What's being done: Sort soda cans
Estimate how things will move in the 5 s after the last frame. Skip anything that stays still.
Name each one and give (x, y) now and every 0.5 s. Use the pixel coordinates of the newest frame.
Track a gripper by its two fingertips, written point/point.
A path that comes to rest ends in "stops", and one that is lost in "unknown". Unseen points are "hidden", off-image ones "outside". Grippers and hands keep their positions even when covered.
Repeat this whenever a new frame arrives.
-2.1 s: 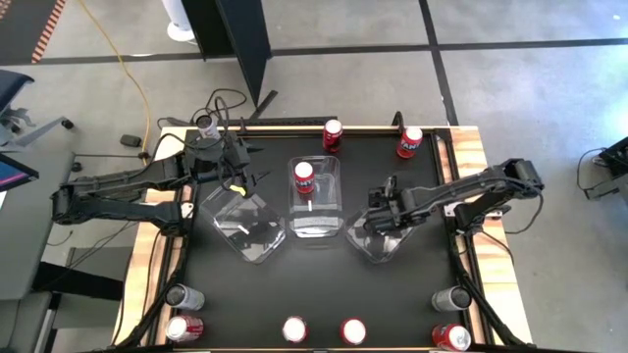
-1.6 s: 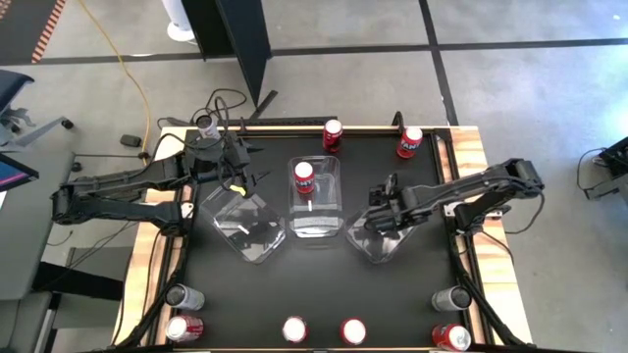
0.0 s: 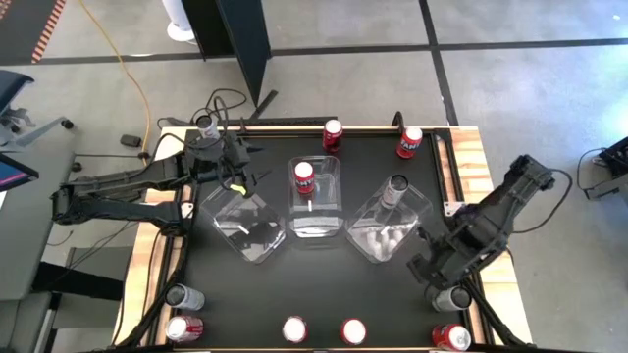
silver soda can: (450, 299) (450, 299) (450, 299) (450, 299) (450, 299) (450, 299) (450, 299) (450, 299) (450, 299) hidden (426, 277)
right gripper: (412, 267)/(420, 230) (435, 291)/(446, 255) (438, 305)/(448, 269) (438, 307)/(447, 274) (436, 312)/(443, 280) (434, 317)/(438, 286) (431, 319)/(436, 289) (431, 318)/(436, 289) (431, 315)/(435, 288) (424, 308)/(431, 282) (417, 291)/(426, 265)

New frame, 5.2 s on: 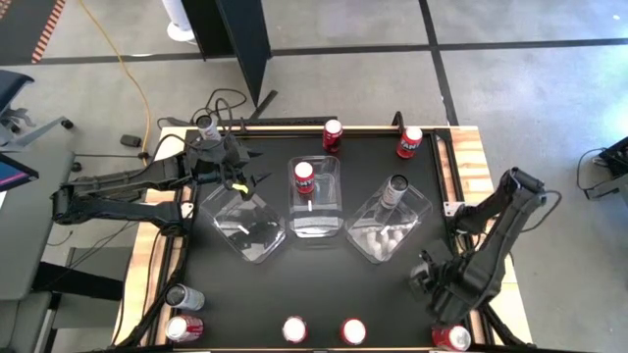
silver soda can: (426, 277) (414, 254) (407, 226) (407, 216) (409, 212) stops
right gripper: (414, 284)/(424, 259) (409, 261)/(421, 238) (402, 235)/(414, 211) (399, 223)/(413, 201) stops

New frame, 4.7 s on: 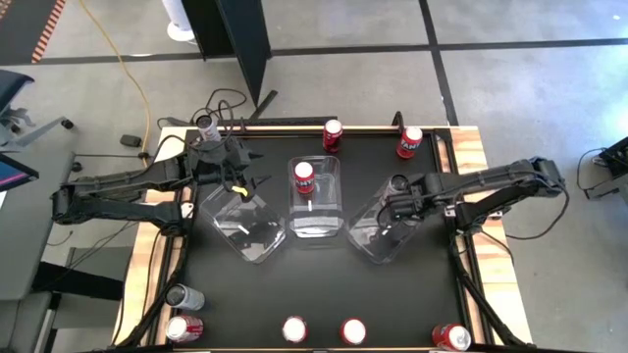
right gripper: (399, 222)/(413, 201) (402, 221)/(416, 200) (402, 221)/(417, 198) (401, 220)/(419, 194) (401, 214)/(418, 187) (400, 208)/(418, 179) (399, 204)/(416, 176) (384, 166)/(413, 161) (384, 127)/(423, 133) (386, 118)/(431, 124) (387, 121)/(432, 127)

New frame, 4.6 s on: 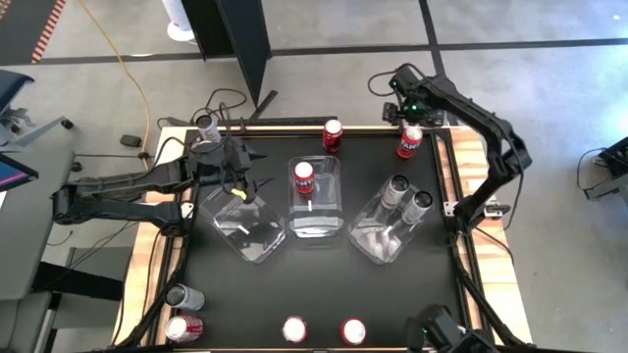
red soda can: (409, 142) (409, 142) (409, 142) (409, 142) (409, 142) (409, 142) (407, 143) (399, 142) (382, 137) (365, 132) (347, 151)
right gripper: (387, 118)/(433, 124) (387, 121)/(432, 128) (388, 125)/(432, 133) (390, 130)/(430, 139) (393, 135)/(426, 142) (395, 136)/(423, 143) (393, 137)/(421, 143) (386, 135)/(411, 143) (373, 129)/(390, 144) (360, 123)/(369, 144) (339, 143)/(353, 160)

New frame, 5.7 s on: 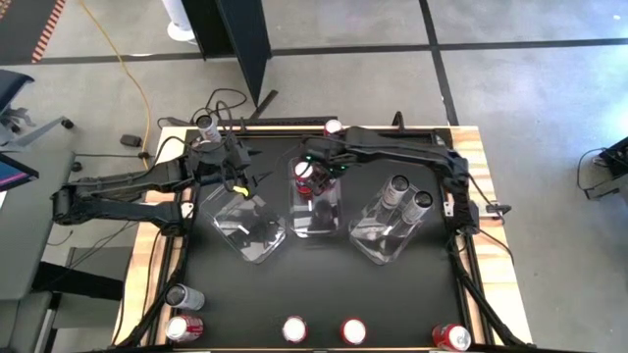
left gripper: (262, 151)/(273, 172) (262, 151)/(272, 172) (262, 151)/(272, 172) (262, 151)/(272, 172) (262, 152)/(272, 172) (263, 152)/(272, 173) (264, 154)/(272, 175) (266, 155)/(273, 176) (272, 173)/(276, 195) (276, 193)/(276, 216) (275, 209)/(273, 234)
right gripper: (310, 172)/(331, 183) (312, 170)/(336, 178) (311, 172)/(335, 178) (310, 171)/(336, 177) (308, 170)/(339, 176) (306, 177)/(340, 178) (305, 196)/(336, 188) (303, 214)/(332, 197) (337, 276)/(363, 248) (363, 326)/(380, 292) (362, 341)/(365, 310)

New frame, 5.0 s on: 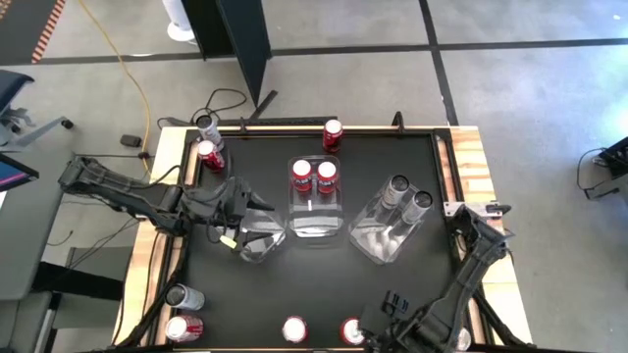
right gripper: (362, 341)/(365, 310) (355, 342)/(354, 309) (349, 342)/(342, 309) (349, 344)/(342, 311) (350, 345)/(343, 312) (346, 345)/(339, 313) (346, 344)/(340, 313) (346, 342)/(340, 314) (345, 339)/(338, 313) (341, 335)/(333, 309) (341, 332)/(335, 307)

